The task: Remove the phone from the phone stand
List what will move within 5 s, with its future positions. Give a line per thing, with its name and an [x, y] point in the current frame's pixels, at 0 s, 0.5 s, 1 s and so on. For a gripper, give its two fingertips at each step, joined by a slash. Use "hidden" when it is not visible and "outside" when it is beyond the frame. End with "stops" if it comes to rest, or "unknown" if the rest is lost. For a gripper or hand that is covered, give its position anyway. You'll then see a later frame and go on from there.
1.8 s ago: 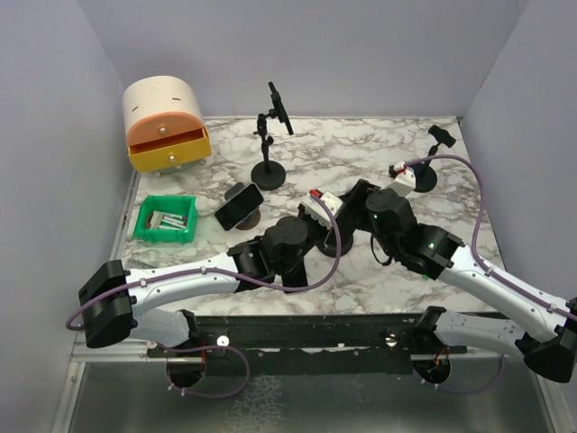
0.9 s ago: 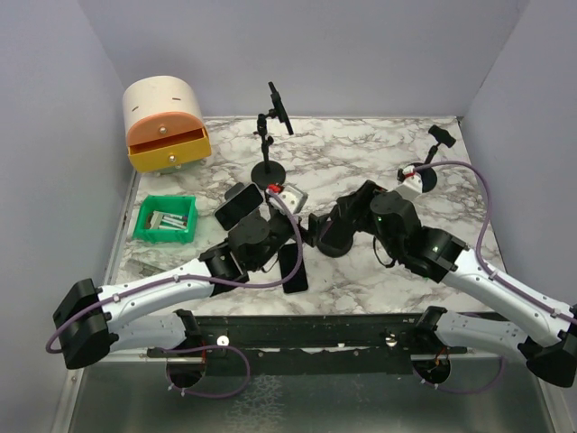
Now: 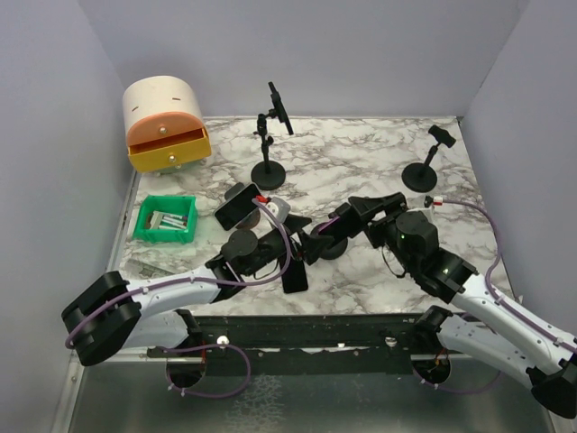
purple-edged black phone: [342, 220] [344, 219] [343, 217] [348, 207] [342, 197] [343, 195] [338, 193] [334, 191] [331, 192] [331, 194] [338, 203]
black round-base phone stand: [334, 238] [333, 235] [332, 233] [331, 228] stops
robot's left gripper: [314, 220]/[333, 237] [330, 227]/[335, 232] [333, 226]/[334, 226] [334, 210]/[335, 210] [328, 197]/[328, 197] [333, 193]/[333, 193] [329, 196]/[330, 196] [329, 199]/[330, 199] [330, 199]/[330, 199] [319, 182]/[335, 190] [265, 170]/[290, 170]
robot's right gripper: [351, 200]/[359, 218] [356, 202]/[357, 221] [359, 201]/[365, 225] [373, 203]/[402, 209] [345, 225]/[370, 196] [328, 226]/[341, 188] [324, 220]/[335, 183] [322, 216]/[334, 182] [324, 211]/[333, 185] [326, 211]/[336, 185] [324, 202]/[344, 184]

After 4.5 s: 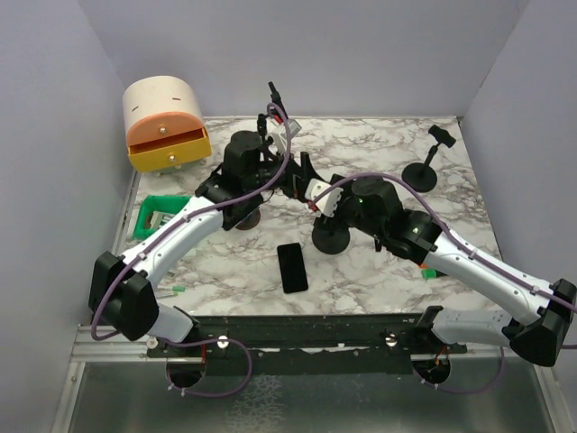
purple-edged black phone: [331, 194] [338, 203] [341, 209] [340, 207] [339, 204] [336, 200] [335, 197] [331, 195] [322, 190] [315, 187] [324, 194]
black round-base phone stand: [332, 226] [333, 228] [329, 230] [329, 229] [328, 227] [327, 225] [326, 225] [325, 224] [320, 224] stops
robot's left gripper: [319, 182]/[335, 190] [265, 170]/[290, 170] [294, 189]/[311, 196] [309, 206]/[330, 216] [317, 204]/[324, 207] [319, 203]/[319, 203] [317, 203]/[317, 203] [316, 202]/[316, 202] [298, 190]/[298, 190] [297, 189]/[297, 189] [305, 194]/[305, 194]
robot's right gripper: [326, 211]/[336, 185] [324, 202]/[344, 184] [329, 191]/[354, 189] [332, 187]/[358, 189] [331, 186]/[357, 188] [330, 184]/[355, 187] [330, 184]/[355, 188] [330, 185]/[355, 190] [357, 196]/[357, 197] [364, 202]/[364, 202] [338, 183]/[369, 188]

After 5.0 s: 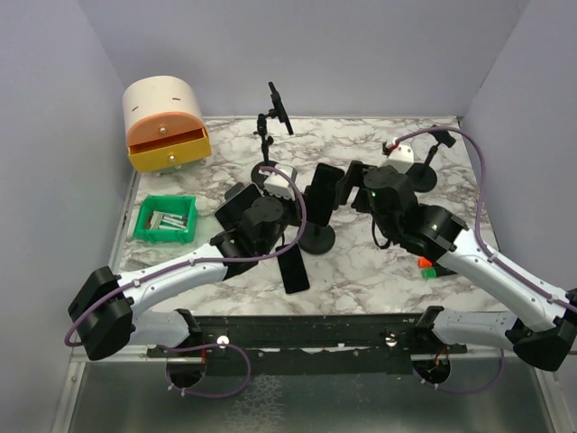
purple-edged black phone: [324, 194] [325, 198] [328, 198] [328, 198] [332, 207] [341, 223] [338, 238] [343, 244] [348, 247] stops
black round-base phone stand: [318, 226] [319, 227] [320, 227] [323, 222] [324, 223] [334, 235] [328, 253] [326, 259] [334, 263] [339, 267] [339, 265]
robot's left gripper: [305, 194]/[305, 194] [310, 197]/[310, 197] [313, 199]/[313, 199] [315, 203]/[315, 203] [319, 206]/[319, 206] [317, 213]/[334, 225] [331, 228]/[339, 244] [342, 237]/[343, 239] [347, 244]/[348, 246] [342, 244]/[344, 250] [342, 246]/[342, 246]
robot's right gripper: [339, 183]/[369, 188] [324, 182]/[358, 189] [322, 178]/[352, 185] [329, 181]/[337, 182] [332, 188]/[333, 187] [339, 206]/[340, 205] [334, 221]/[334, 220] [338, 228]/[338, 226] [344, 234]/[344, 232] [344, 232]/[345, 230] [345, 220]/[361, 207]

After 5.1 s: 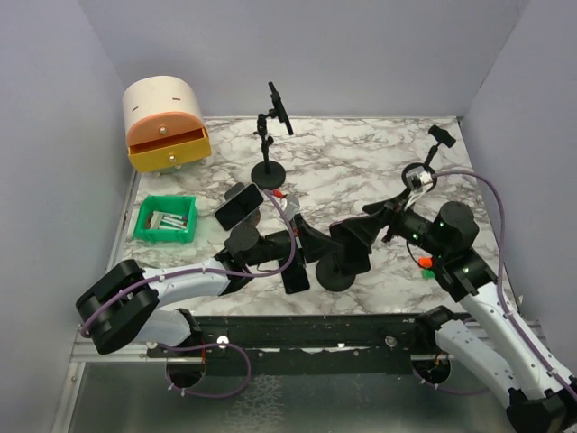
purple-edged black phone: [352, 247] [353, 245] [358, 239] [360, 235] [359, 238] [360, 241] [359, 238] [357, 237] [354, 233] stops
black round-base phone stand: [339, 264] [339, 264] [342, 259] [343, 255] stops
robot's left gripper: [342, 245]/[342, 245] [344, 243]/[344, 243] [348, 235]/[348, 235] [350, 229]/[350, 229] [349, 229]/[349, 229] [335, 227]/[345, 239] [329, 231]/[341, 244] [334, 231]/[349, 244] [338, 232]/[342, 233] [335, 229]/[335, 229] [333, 230]/[333, 230]
robot's right gripper: [346, 218]/[364, 206] [368, 198]/[398, 192] [344, 211]/[378, 201] [337, 212]/[373, 203] [334, 217]/[368, 208] [338, 216]/[365, 210] [339, 216]/[366, 211] [338, 213]/[366, 210] [338, 210]/[366, 208] [339, 206]/[366, 207] [342, 206]/[369, 209]

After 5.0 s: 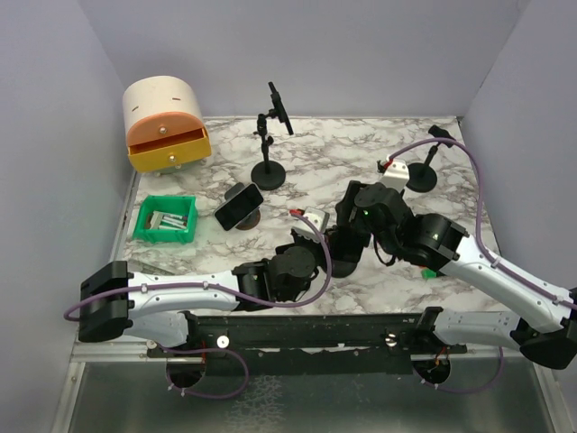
purple-edged black phone: [351, 234] [348, 233] [346, 232] [345, 230] [348, 230] [355, 233] [357, 237] [359, 239] [364, 236] [366, 233] [359, 233]
black round-base phone stand: [342, 252] [342, 252] [342, 252] [343, 253] [344, 253] [346, 255] [347, 257] [343, 258] [343, 250] [346, 240] [340, 239]
robot's left gripper: [333, 230]/[333, 230] [331, 227]/[331, 227] [323, 223]/[323, 223] [324, 225]/[324, 225] [319, 228]/[319, 228] [307, 241]/[327, 247] [329, 242]/[337, 248] [341, 251]/[342, 251] [338, 243]/[339, 244] [344, 240]/[345, 242] [342, 238]/[342, 239]
robot's right gripper: [342, 206]/[369, 209] [342, 206]/[368, 210] [345, 214]/[366, 217] [352, 219]/[358, 219] [354, 228]/[362, 228] [359, 231]/[362, 231] [360, 235]/[363, 235] [362, 237]/[364, 237] [364, 239]/[385, 234] [369, 237]/[396, 222] [367, 241]/[393, 216]

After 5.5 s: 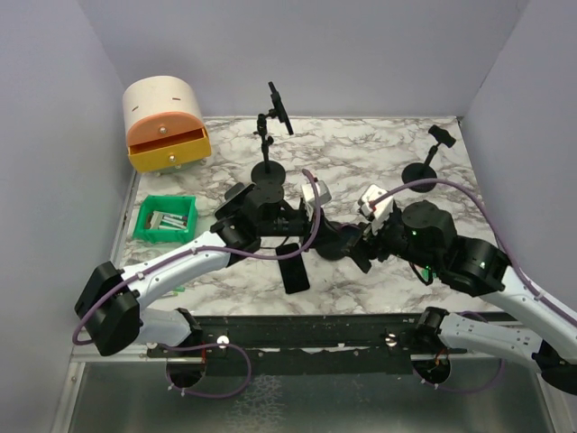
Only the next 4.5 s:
purple-edged black phone: [352, 233] [347, 222] [341, 212] [337, 208] [339, 210] [344, 213] [352, 225] [350, 224] [347, 222] [345, 219]
robot's left gripper: [342, 235]/[342, 237] [344, 221]/[344, 221] [344, 215]/[344, 215] [344, 217]/[345, 218] [343, 216]/[346, 219] [307, 182]/[329, 196] [281, 198]/[307, 204] [315, 211]/[341, 226] [324, 212]/[335, 218] [330, 215]/[330, 215]
robot's right gripper: [343, 247]/[366, 218] [337, 238]/[359, 207] [333, 233]/[354, 201] [331, 227]/[347, 201] [332, 228]/[349, 203] [333, 225]/[352, 203] [333, 204]/[362, 199] [338, 198]/[367, 199] stops

